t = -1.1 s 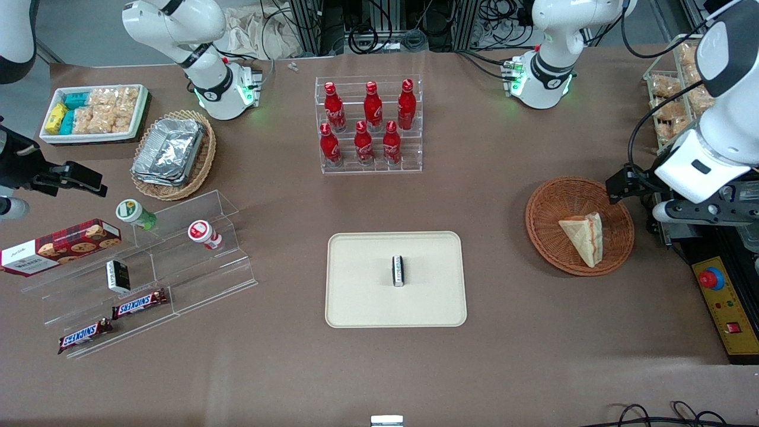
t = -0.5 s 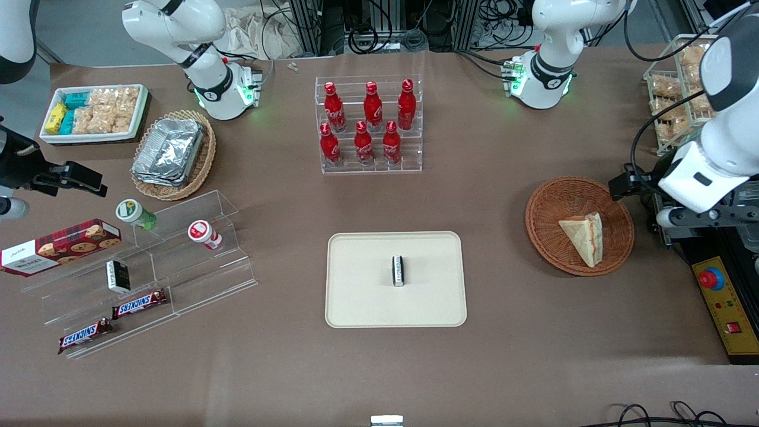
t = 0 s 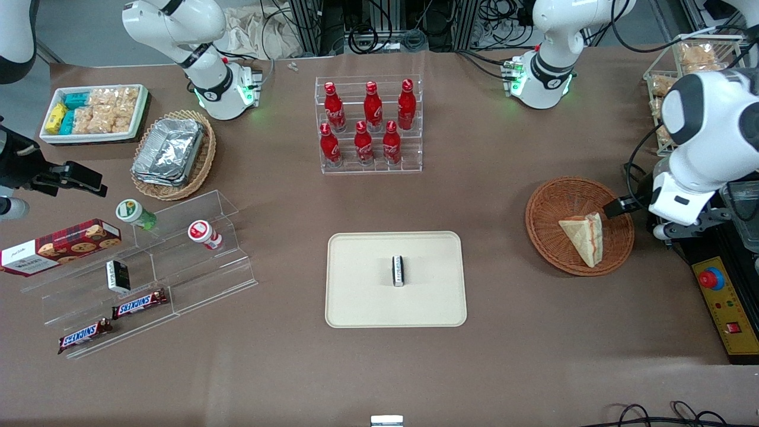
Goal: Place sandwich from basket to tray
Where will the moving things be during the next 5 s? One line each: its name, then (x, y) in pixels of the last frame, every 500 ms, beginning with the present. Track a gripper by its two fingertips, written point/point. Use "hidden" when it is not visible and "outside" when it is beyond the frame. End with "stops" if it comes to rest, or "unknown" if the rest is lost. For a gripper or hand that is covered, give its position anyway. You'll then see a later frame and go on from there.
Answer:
wrapped triangular sandwich: (584, 237) (584, 237) (584, 237) (584, 237) (584, 238) (584, 238) (570, 241) (533, 246) (496, 252) (465, 269) (449, 286)
gripper: (608, 216)/(644, 205) (592, 223)/(620, 205) (590, 234)/(615, 214) (585, 238)/(608, 217) (577, 238)/(599, 218) (581, 236)/(592, 227) (584, 231)/(590, 226) (616, 199)/(622, 196) (517, 211)/(523, 210) (442, 256)/(447, 255) (448, 272)/(453, 271)

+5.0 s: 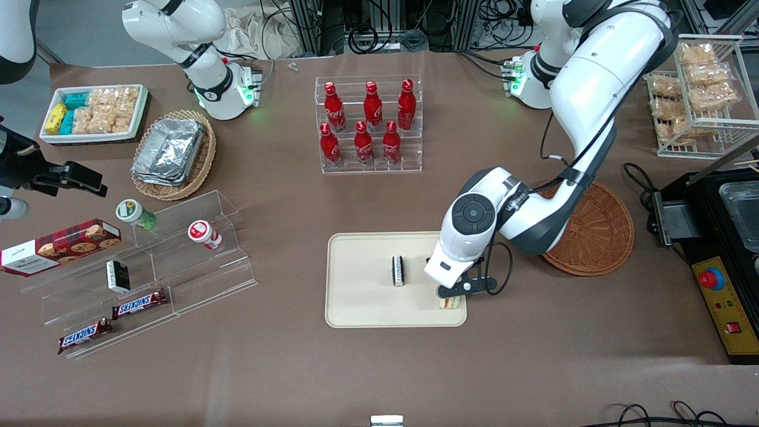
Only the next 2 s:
gripper: (448, 272)/(453, 271) (442, 272)/(447, 271) (434, 276)/(458, 272) (456, 279)/(493, 270) (548, 237)/(593, 228)

